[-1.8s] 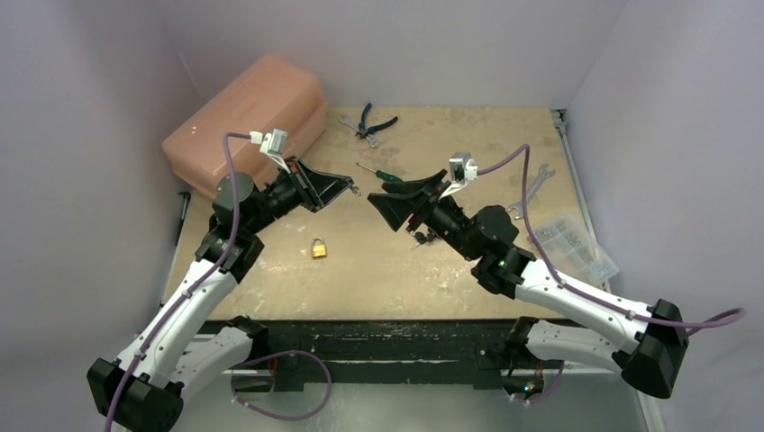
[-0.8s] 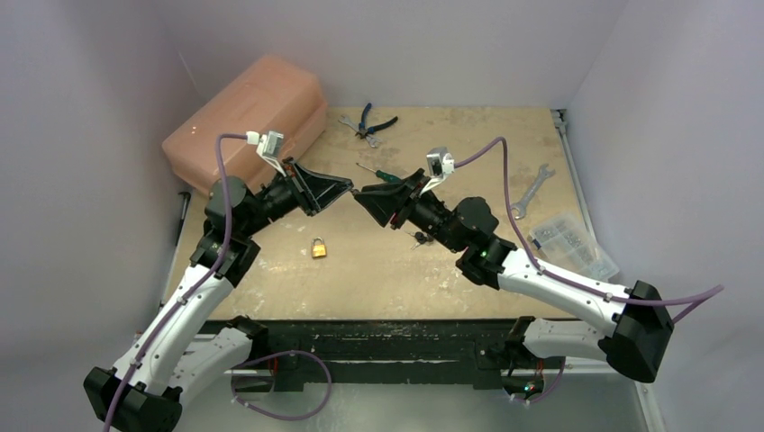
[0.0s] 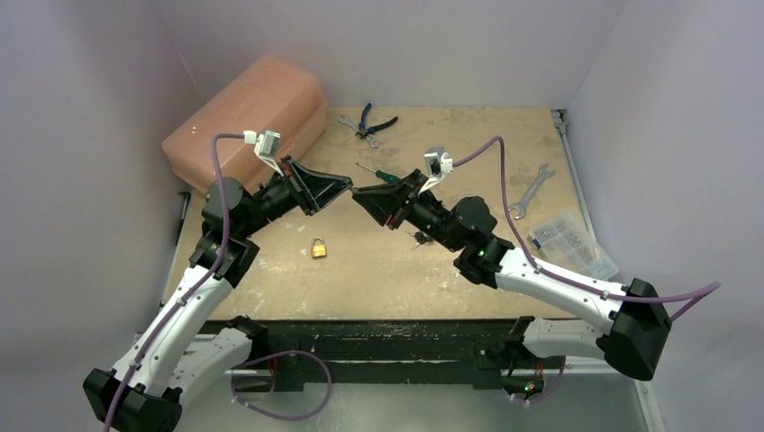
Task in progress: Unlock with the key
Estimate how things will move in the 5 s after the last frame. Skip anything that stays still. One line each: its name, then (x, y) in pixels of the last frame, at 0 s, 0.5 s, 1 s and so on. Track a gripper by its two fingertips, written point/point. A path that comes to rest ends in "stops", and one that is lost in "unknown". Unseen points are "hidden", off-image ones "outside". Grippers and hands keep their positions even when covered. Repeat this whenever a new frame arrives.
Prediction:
small silver key: (352, 190) (352, 190) (352, 190) (352, 190) (352, 193) (358, 200) (370, 211) (381, 216) stops
robot's left gripper: (350, 179)/(351, 180) (350, 179)/(351, 179) (350, 179)/(351, 179) (352, 181)/(353, 182) (353, 183)/(353, 184) (345, 181)/(359, 188) (320, 192)/(349, 189) (294, 227)/(326, 221) (296, 246)/(323, 240) (305, 252)/(327, 249) (309, 253)/(328, 250)
robot's right gripper: (355, 192)/(359, 189) (354, 192)/(358, 188) (355, 191)/(356, 189) (352, 196)/(356, 191) (353, 196)/(354, 194) (356, 203)/(357, 201) (374, 214)/(376, 213) (384, 218)/(387, 217) stops

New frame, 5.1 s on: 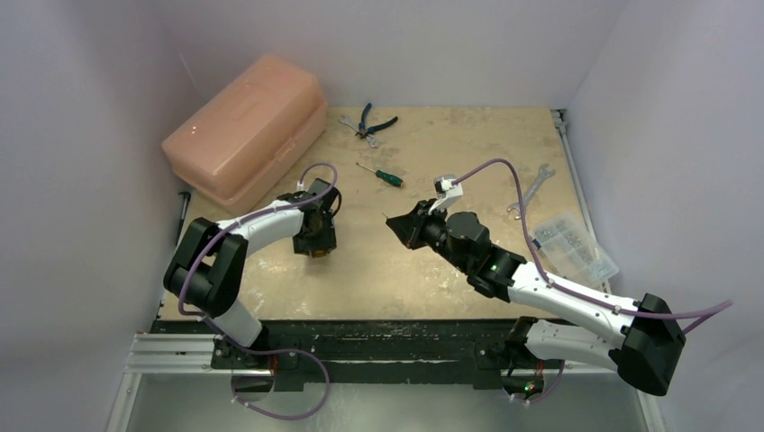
small silver key: (387, 218) (386, 220) (386, 221) (387, 220) (395, 214) (398, 211) (371, 206) (356, 204) (350, 200) stops
brass padlock: (319, 248) (319, 248) (337, 235) (351, 223) (358, 196) (349, 188) stops
robot's left gripper: (309, 252)/(328, 250) (314, 251)/(328, 249) (333, 235)/(346, 232) (344, 228)/(356, 225) (357, 195)/(368, 190) (345, 187)/(353, 178) (336, 187)/(339, 176) (340, 186)/(342, 175) stops
robot's right gripper: (389, 219)/(391, 219) (388, 220)/(390, 219) (388, 221)/(390, 220) (389, 220)/(391, 219) (399, 215)/(401, 215) (402, 212)/(404, 212) (374, 209)/(377, 208) (356, 204)/(359, 203) (352, 201)/(354, 201) stops

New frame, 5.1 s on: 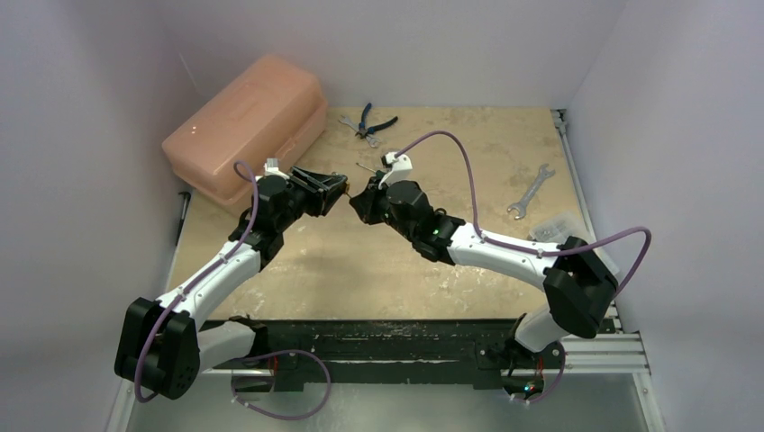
robot's right gripper: (352, 199)/(355, 199) (354, 197)/(357, 197) (354, 197)/(356, 197) (354, 197)/(356, 196) (355, 195)/(357, 194) (355, 193)/(358, 192) (353, 193)/(356, 193) (350, 191)/(353, 191) (347, 189)/(350, 189) (340, 184)/(343, 183) (333, 189)/(346, 184)

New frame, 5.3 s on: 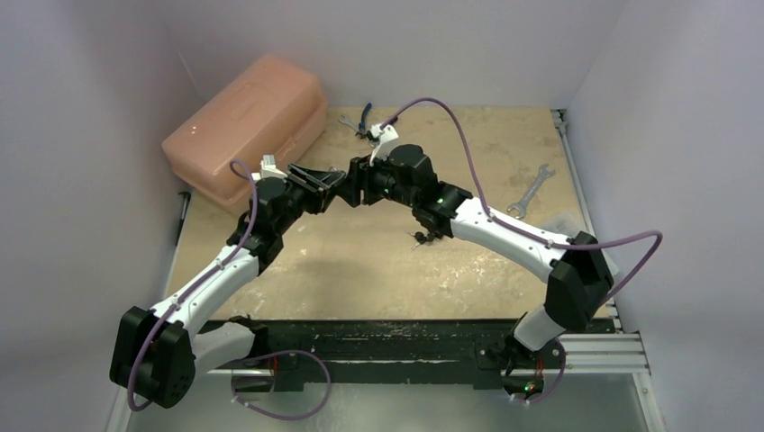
brass padlock: (339, 178) (339, 178) (340, 179) (340, 179) (337, 179) (336, 178) (334, 177) (332, 174) (331, 173) (328, 170) (325, 170)
robot's left gripper: (340, 183)/(343, 173) (341, 184)/(343, 174) (341, 184)/(343, 174) (340, 185)/(343, 175) (338, 186)/(341, 176) (337, 183)/(340, 173) (336, 183)/(339, 173) (334, 181)/(337, 171) (334, 177)/(336, 169) (332, 174)/(332, 167) (329, 173)/(329, 167)

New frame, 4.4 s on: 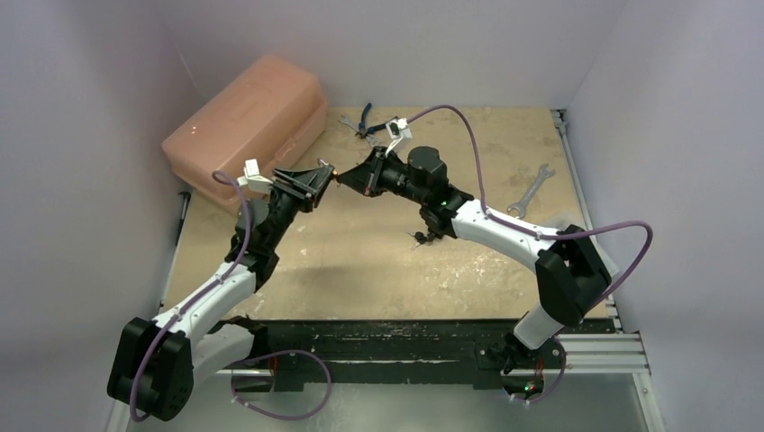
small silver key: (335, 178) (333, 178) (337, 181) (346, 185) (351, 189) hidden hidden hidden hidden hidden hidden
brass padlock: (328, 171) (325, 169) (329, 172) (338, 176) (343, 179) (344, 180) (345, 180) (345, 180) (345, 180) (346, 181) (358, 183)
robot's left gripper: (332, 174)/(333, 167) (329, 173)/(329, 167) (330, 176)/(330, 169) (342, 182)/(342, 174) (345, 184)/(346, 174) (345, 188)/(347, 178) (346, 188)/(348, 178) (347, 189)/(348, 179) (347, 190)/(349, 180) (347, 188)/(349, 178) (346, 178)/(347, 165)
robot's right gripper: (339, 177)/(339, 177) (337, 177)/(337, 177) (338, 179)/(339, 179) (348, 188)/(360, 181) (341, 206)/(356, 194) (344, 188)/(362, 178) (343, 189)/(359, 180) (340, 187)/(355, 180) (340, 184)/(348, 182) (341, 184)/(347, 182) (356, 186)/(361, 184)

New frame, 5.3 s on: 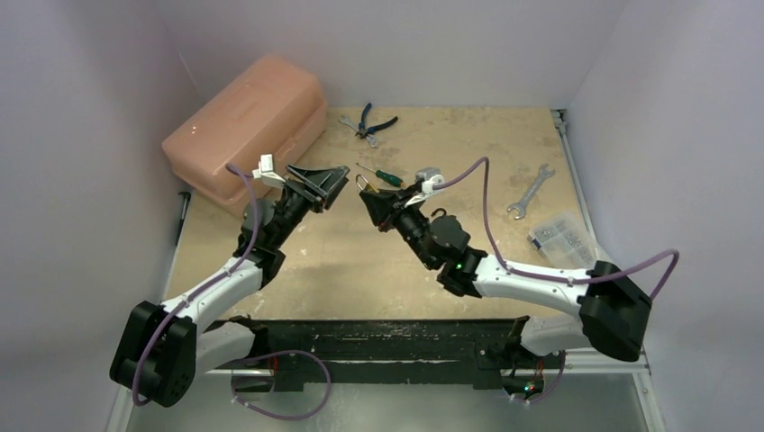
brass padlock: (364, 185) (359, 193) (357, 192) (357, 192) (359, 192) (361, 195) (363, 198) (365, 199) (366, 201) (364, 202) (359, 204)
robot's left gripper: (345, 178)/(346, 168) (352, 176)/(353, 171) (356, 177)/(356, 174) (357, 175)/(358, 173) (360, 176)/(361, 174) (363, 184)/(366, 180) (364, 188)/(368, 183) (364, 188)/(369, 183) (362, 192)/(371, 184) (360, 189)/(371, 179) (352, 194)/(364, 182)
robot's right gripper: (363, 191)/(368, 189) (357, 200)/(361, 198) (351, 199)/(356, 197) (352, 198)/(356, 196) (355, 199)/(360, 195) (357, 202)/(362, 198) (359, 204)/(363, 200) (362, 203)/(367, 199) (366, 209)/(371, 205) (363, 207)/(368, 204) (359, 212)/(364, 208)

